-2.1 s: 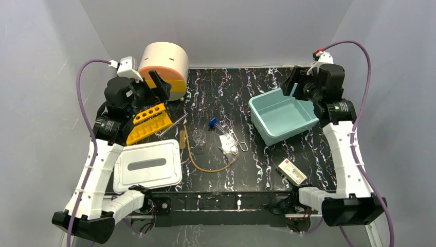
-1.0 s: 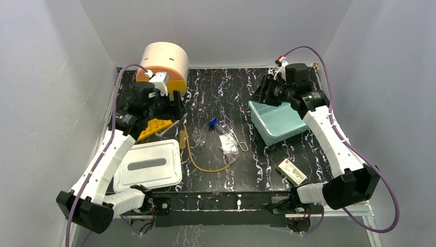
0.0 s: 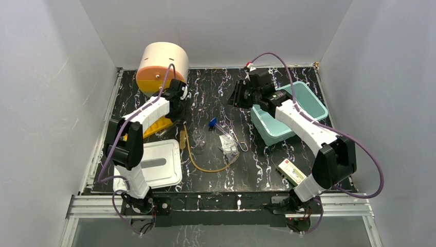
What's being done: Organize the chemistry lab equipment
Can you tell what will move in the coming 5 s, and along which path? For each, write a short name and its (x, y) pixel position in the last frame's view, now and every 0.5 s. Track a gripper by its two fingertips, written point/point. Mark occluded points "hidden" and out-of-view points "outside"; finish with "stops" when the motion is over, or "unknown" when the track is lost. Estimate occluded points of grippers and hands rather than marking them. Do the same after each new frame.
clear glass test tube: (174, 125) (174, 125) (174, 125) (174, 125) (174, 125) (174, 125) (174, 126) (174, 130) (176, 128) (179, 126) (185, 117)
robot's left gripper: (174, 118)/(184, 120) (172, 118)/(181, 119) (174, 116)/(183, 118) (173, 122)/(180, 123) (172, 121)/(180, 122) (174, 122)/(179, 123) (174, 126)/(180, 127) (175, 128)/(179, 128) (176, 127)/(180, 127) (180, 120)/(183, 121) (184, 114)/(187, 114)
robot's right gripper: (227, 103)/(231, 104) (226, 105)/(229, 105) (226, 106)/(230, 106) (226, 106)/(230, 106) (227, 106)/(231, 106) (227, 108)/(232, 108) (228, 108)/(232, 108) (228, 108)/(232, 108) (228, 108)/(232, 109) (227, 110)/(231, 110) (221, 111)/(226, 112)

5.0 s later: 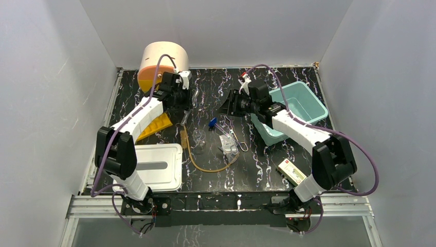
clear glass test tube: (185, 117) (206, 115) (192, 118) (189, 123) (190, 128) (191, 128) (192, 126) (195, 121) (202, 116) (206, 111) (208, 109)
robot's left gripper: (189, 107)/(193, 108) (202, 97)/(205, 96) (190, 101)/(199, 98) (178, 116)/(190, 114) (184, 123)/(192, 122) (185, 123)/(191, 123) (188, 122)/(191, 122) (193, 115)/(196, 115) (204, 104)/(207, 103) (208, 102)/(211, 101) (209, 103)/(211, 102)
robot's right gripper: (217, 111)/(223, 112) (210, 109)/(218, 110) (218, 114)/(228, 116) (220, 115)/(230, 117) (221, 115)/(230, 117) (221, 114)/(230, 116) (222, 115)/(231, 117) (219, 114)/(228, 116) (213, 114)/(221, 117) (208, 113)/(216, 116) (207, 110)/(211, 112)

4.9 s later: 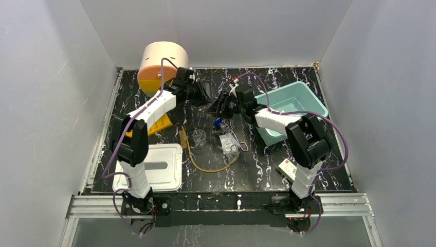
clear glass test tube: (208, 109) (208, 109) (207, 107) (206, 102) (204, 99) (203, 96) (203, 96) (204, 97) (198, 97) (179, 100) (156, 102)
robot's left gripper: (209, 103)/(211, 102) (209, 103)/(211, 102) (205, 104)/(214, 99) (198, 94)/(206, 86) (199, 87)/(204, 80) (198, 84)/(201, 79) (197, 86)/(201, 81) (199, 86)/(201, 83) (192, 85)/(194, 83) (163, 82)/(166, 81) (146, 85)/(150, 84)
robot's right gripper: (207, 111)/(212, 114) (207, 111)/(210, 113) (206, 110)/(208, 111) (206, 109)/(208, 110) (206, 109)/(207, 109) (206, 110)/(208, 110) (207, 111)/(208, 110) (207, 111)/(208, 110) (206, 109)/(212, 107) (212, 101)/(220, 99) (212, 101)/(220, 100)

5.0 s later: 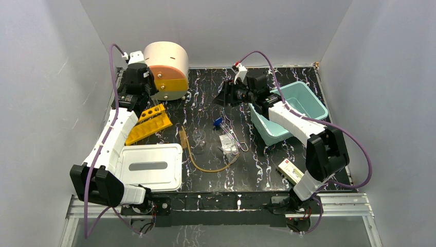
robot's left gripper: (147, 85)/(151, 84) (142, 82)/(146, 81) (142, 83)/(146, 82) (144, 86)/(148, 85) (147, 95)/(151, 94) (148, 99)/(152, 98) (146, 101)/(149, 100) (144, 103)/(149, 102) (134, 102)/(152, 96) (123, 82)/(145, 73) (167, 96)/(187, 94)
robot's right gripper: (212, 101)/(220, 100) (213, 103)/(221, 102) (212, 102)/(220, 101) (213, 103)/(221, 102) (216, 100)/(224, 100) (217, 101)/(224, 102) (217, 101)/(223, 101) (217, 100)/(223, 100) (217, 99)/(223, 100) (218, 99)/(226, 100) (226, 103)/(236, 103)

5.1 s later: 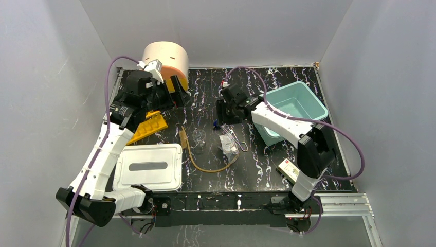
graduated cylinder with blue base: (225, 134) (225, 134) (225, 130) (226, 108) (278, 101) (279, 112) (276, 107) (272, 99) stops
teal plastic bin: (287, 113) (287, 113) (287, 113) (287, 113) (287, 113) (287, 113) (284, 108) (281, 101) stops
robot's left gripper: (172, 102)/(191, 97) (175, 98)/(194, 92) (177, 94)/(195, 88) (177, 97)/(196, 91) (179, 103)/(197, 98) stops
robot's right gripper: (218, 124)/(228, 123) (224, 133)/(232, 131) (223, 129)/(226, 127) (225, 102)/(229, 101) (285, 89)/(289, 91) (282, 109)/(285, 111) (276, 101)/(279, 103) (269, 96)/(272, 98) (267, 100)/(271, 102) (268, 94)/(276, 99) (265, 87)/(277, 90)

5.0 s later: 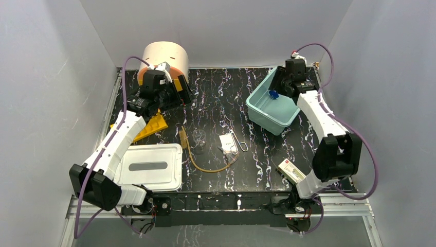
metal crucible tongs: (234, 135) (234, 135) (234, 135) (234, 135) (234, 135) (234, 135) (236, 134) (240, 128) (238, 120) (230, 119) (228, 123)
robot's left gripper: (177, 103)/(196, 97) (174, 101)/(192, 92) (175, 109)/(192, 98) (175, 108)/(193, 98) (173, 109)/(190, 99) (173, 110)/(190, 99) (175, 110)/(192, 100) (184, 111)/(199, 102) (201, 110)/(215, 102) (221, 106)/(228, 101) (228, 101)/(229, 100)
robot's right gripper: (270, 87)/(281, 91) (234, 107)/(246, 105) (232, 131)/(241, 129) (220, 122)/(229, 120) (220, 112)/(227, 110) (224, 114)/(227, 113) (227, 112)/(227, 112) (232, 97)/(232, 97) (232, 86)/(232, 86) (228, 84)/(228, 84) (227, 90)/(227, 90)

